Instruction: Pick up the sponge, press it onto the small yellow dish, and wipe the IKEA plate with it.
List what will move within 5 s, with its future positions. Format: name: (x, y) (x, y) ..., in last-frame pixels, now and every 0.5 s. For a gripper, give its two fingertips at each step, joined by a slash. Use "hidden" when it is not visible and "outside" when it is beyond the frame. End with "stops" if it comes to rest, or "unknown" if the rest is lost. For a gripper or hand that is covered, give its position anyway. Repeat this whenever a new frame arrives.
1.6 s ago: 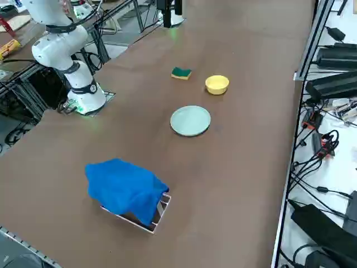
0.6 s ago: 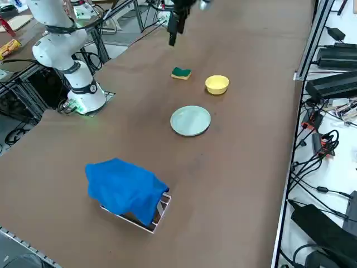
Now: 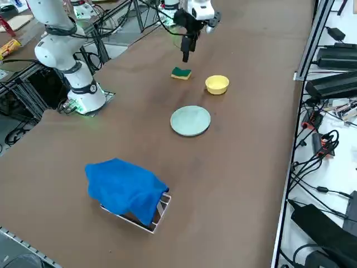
green and yellow sponge: (181, 73) (181, 73) (181, 73) (181, 73) (181, 73) (181, 74) (181, 74) (187, 67) (193, 59) (199, 55) (204, 60)
gripper: (185, 61)/(192, 51) (184, 65)/(193, 57) (179, 68)/(187, 60) (178, 72)/(186, 64) (177, 76)/(184, 69) (177, 78)/(184, 71) (180, 76)/(182, 75) (182, 71)/(183, 70) (191, 58)/(192, 57) (197, 55)/(198, 54) (204, 57)/(205, 57)

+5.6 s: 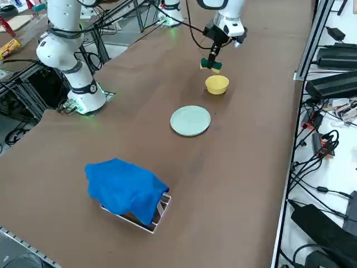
green and yellow sponge: (211, 66) (212, 72) (213, 75) (215, 78) (216, 82) (216, 83) (215, 85) (215, 85) (216, 84) (217, 84) (213, 89)
gripper: (209, 67)/(210, 66) (210, 73)/(211, 72) (210, 77)/(211, 76) (214, 79)/(215, 78) (215, 82)/(215, 81) (214, 84)/(214, 83) (213, 87)/(213, 86) (213, 87)/(213, 86) (213, 87)/(214, 86) (215, 85)/(215, 84) (219, 71)/(219, 70)

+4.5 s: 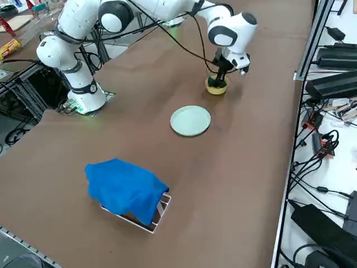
green and yellow sponge: (217, 84) (213, 89) (210, 95) (204, 103) (191, 116) (188, 121) (185, 126) (186, 128) (192, 130) (196, 123) (199, 116)
gripper: (215, 85)/(215, 84) (219, 71)/(219, 70) (212, 80)/(213, 79) (201, 108)/(202, 107) (191, 118)/(191, 117) (190, 119)/(191, 117) (184, 127)/(184, 126) (184, 132)/(184, 130) (191, 132)/(191, 131) (200, 121)/(200, 120) (201, 116)/(201, 115)

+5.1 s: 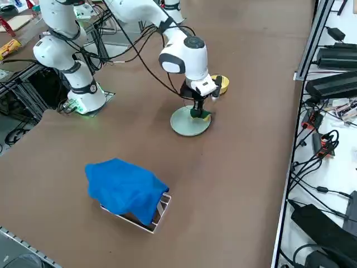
green and yellow sponge: (200, 114) (192, 116) (184, 117) (188, 120) (193, 123) (197, 119) (200, 114) (196, 113) (191, 118) (186, 122) (184, 124)
gripper: (200, 115)/(200, 114) (191, 114)/(191, 113) (184, 120)/(184, 119) (182, 126)/(182, 125) (191, 127)/(192, 126) (199, 120)/(200, 119) (200, 115)/(201, 114) (194, 113)/(194, 112) (185, 117)/(186, 116) (180, 125)/(181, 123) (182, 129)/(183, 127)

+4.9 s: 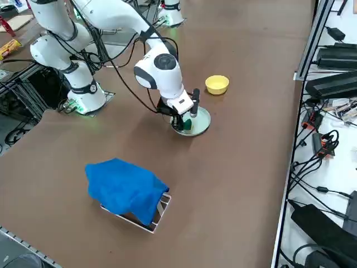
green and yellow sponge: (182, 125) (189, 121) (196, 117) (200, 110) (195, 94) (191, 80) (188, 75) (185, 72) (183, 74) stops
gripper: (181, 128)/(181, 127) (189, 128)/(189, 127) (198, 122)/(198, 121) (201, 112)/(201, 111) (196, 95)/(196, 93) (189, 81)/(190, 80) (185, 75)/(185, 74) (184, 72)/(185, 71) (183, 74)/(184, 73) (180, 78)/(181, 77) (180, 79)/(183, 75)

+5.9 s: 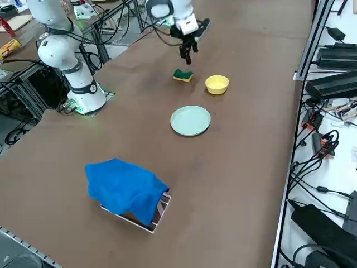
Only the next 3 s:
gripper: (189, 64)/(196, 53) (199, 52)/(207, 39) (191, 46)/(201, 34) (178, 40)/(191, 29) (177, 40)/(187, 28) (174, 40)/(184, 28) (174, 40)/(184, 28)

